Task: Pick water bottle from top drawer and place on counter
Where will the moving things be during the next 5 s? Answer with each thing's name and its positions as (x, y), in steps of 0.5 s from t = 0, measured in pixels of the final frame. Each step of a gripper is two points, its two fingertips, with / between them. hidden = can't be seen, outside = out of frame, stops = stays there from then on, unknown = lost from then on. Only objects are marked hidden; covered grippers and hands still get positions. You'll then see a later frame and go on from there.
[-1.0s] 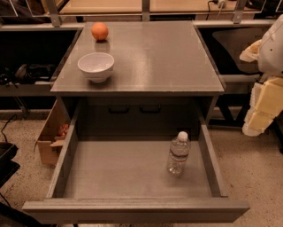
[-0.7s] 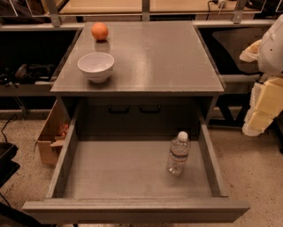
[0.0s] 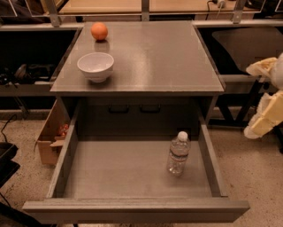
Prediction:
clear plastic water bottle: (179, 155) (179, 155) (179, 155) (179, 155) (179, 155) (179, 155) (179, 155) (176, 155) (174, 156) (176, 148) (179, 109)
robot gripper with yellow fingers: (248, 70)/(249, 134) (245, 88)/(240, 148) (240, 95)/(234, 155) (232, 100)/(228, 158) (217, 109)/(214, 161) (198, 118)/(195, 168) (183, 122)/(180, 173) (174, 131)/(171, 166) (165, 141)/(162, 159) (166, 135)/(164, 150) (168, 97)/(167, 110)

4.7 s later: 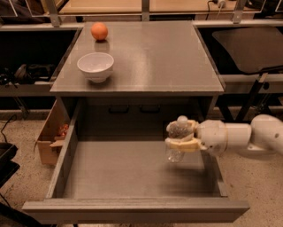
clear plastic water bottle: (178, 140) (180, 94) (177, 53) (175, 24) (178, 15) (178, 28) (176, 43) (176, 47) stops
robot gripper with yellow fingers: (168, 128)/(167, 141) (169, 82)/(167, 93) (166, 41)/(163, 51) (164, 13)/(160, 21) (166, 5)/(162, 12) (169, 17)/(165, 24) (168, 31)/(164, 38) (169, 35)/(165, 42) (170, 35)/(164, 44) (172, 32)/(163, 45) (174, 26)/(161, 48)

